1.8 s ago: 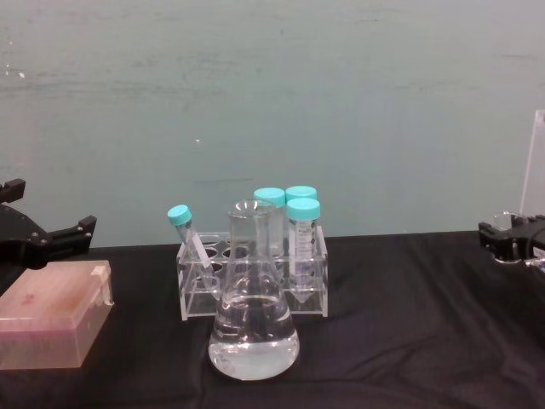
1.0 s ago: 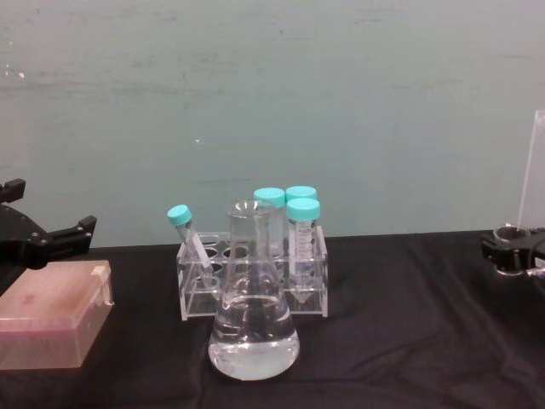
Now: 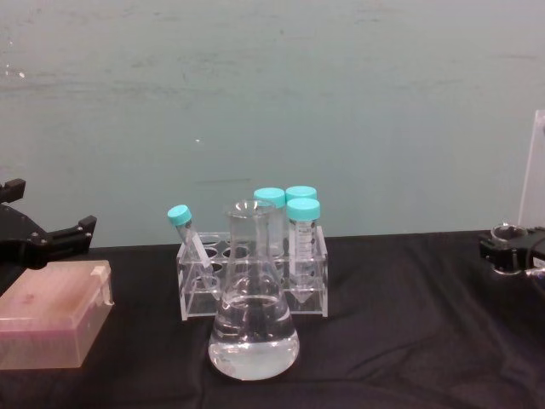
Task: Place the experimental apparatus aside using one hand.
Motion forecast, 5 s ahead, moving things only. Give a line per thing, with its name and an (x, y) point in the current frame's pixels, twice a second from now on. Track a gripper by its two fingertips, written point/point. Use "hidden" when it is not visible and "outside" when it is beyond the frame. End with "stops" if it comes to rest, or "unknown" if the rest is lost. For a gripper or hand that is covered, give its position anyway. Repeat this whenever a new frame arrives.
small glass beaker: (508, 249) (508, 249) (512, 258) (513, 259) (513, 259) (513, 259) (513, 259) (513, 259) hidden hidden hidden
robot's right gripper: (485, 239)/(512, 232) (486, 239)/(513, 232) (480, 241)/(519, 230) (471, 244)/(529, 228) (471, 241)/(528, 225) (465, 219)/(522, 198) (423, 190)/(479, 165) (377, 201)/(429, 171) (340, 233)/(386, 195) (314, 253)/(355, 212) (298, 253)/(335, 213)

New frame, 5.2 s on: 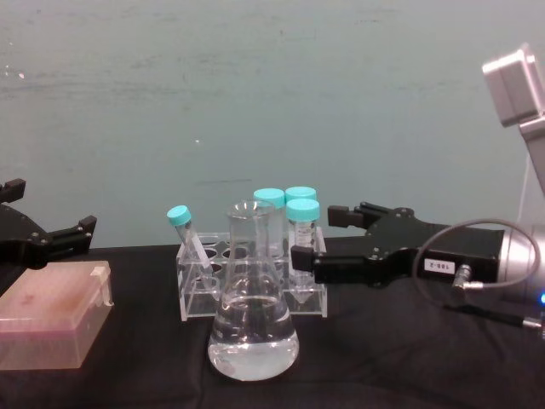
robot's right gripper: (293, 254)/(329, 214) (275, 254)/(309, 213) (257, 254)/(290, 214) (242, 253)/(275, 214) (228, 253)/(262, 215) (218, 252)/(251, 214) (215, 257)/(248, 218) (215, 257)/(249, 219) (217, 253)/(244, 222) (224, 245)/(239, 228) (224, 245)/(240, 227)

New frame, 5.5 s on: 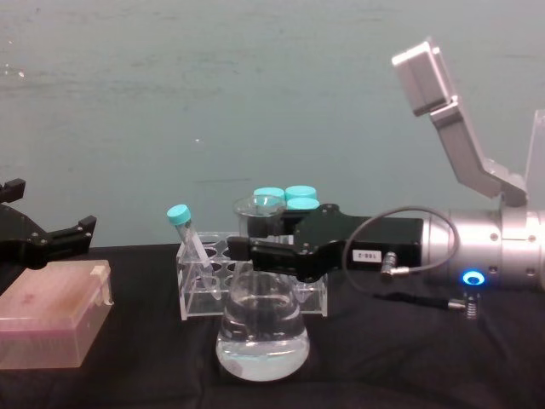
conical glass flask with clear liquid: (262, 295) (311, 283) (360, 271) (409, 259) (458, 252) (489, 251) (511, 251) (521, 251) (528, 251) (532, 251) (527, 252)
robot's right gripper: (233, 243)/(248, 225) (274, 228)/(290, 211) (323, 223)/(340, 207) (386, 204)/(406, 191) (440, 199)/(462, 188) (472, 198)/(495, 188) (494, 199)/(518, 190) (509, 199)/(533, 191) (515, 200)/(540, 192) stops

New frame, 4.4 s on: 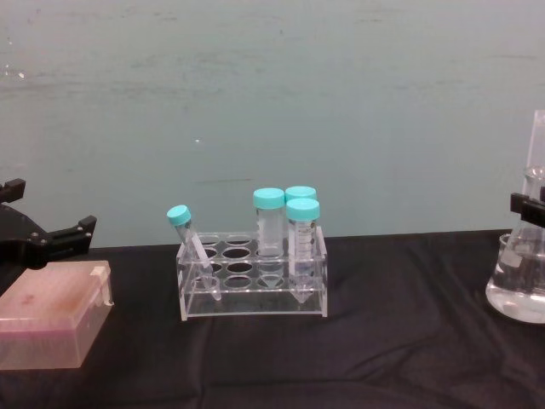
conical glass flask with clear liquid: (533, 251) (528, 252) (523, 252) stops
robot's right gripper: (518, 199)/(542, 192) (515, 200)/(540, 193) (506, 200)/(530, 193) (506, 204)/(530, 197) (504, 205)/(528, 199) (504, 206)/(528, 199) (494, 211)/(535, 199) (490, 211)/(542, 197) (491, 203)/(543, 188) (497, 185)/outside (498, 155)/outside

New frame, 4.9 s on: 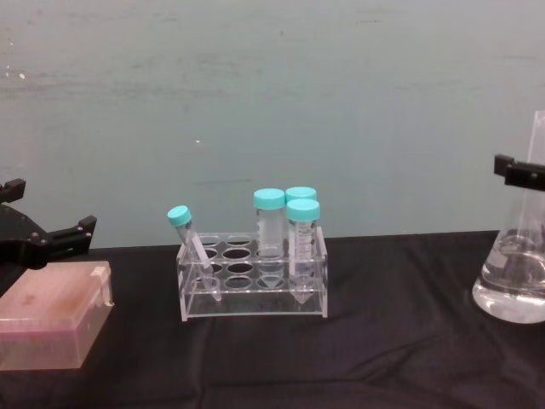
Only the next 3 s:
robot's right gripper: (499, 162)/outside (480, 141)/(534, 117) (478, 176)/(527, 152) (509, 246)/outside (511, 259)/outside stops

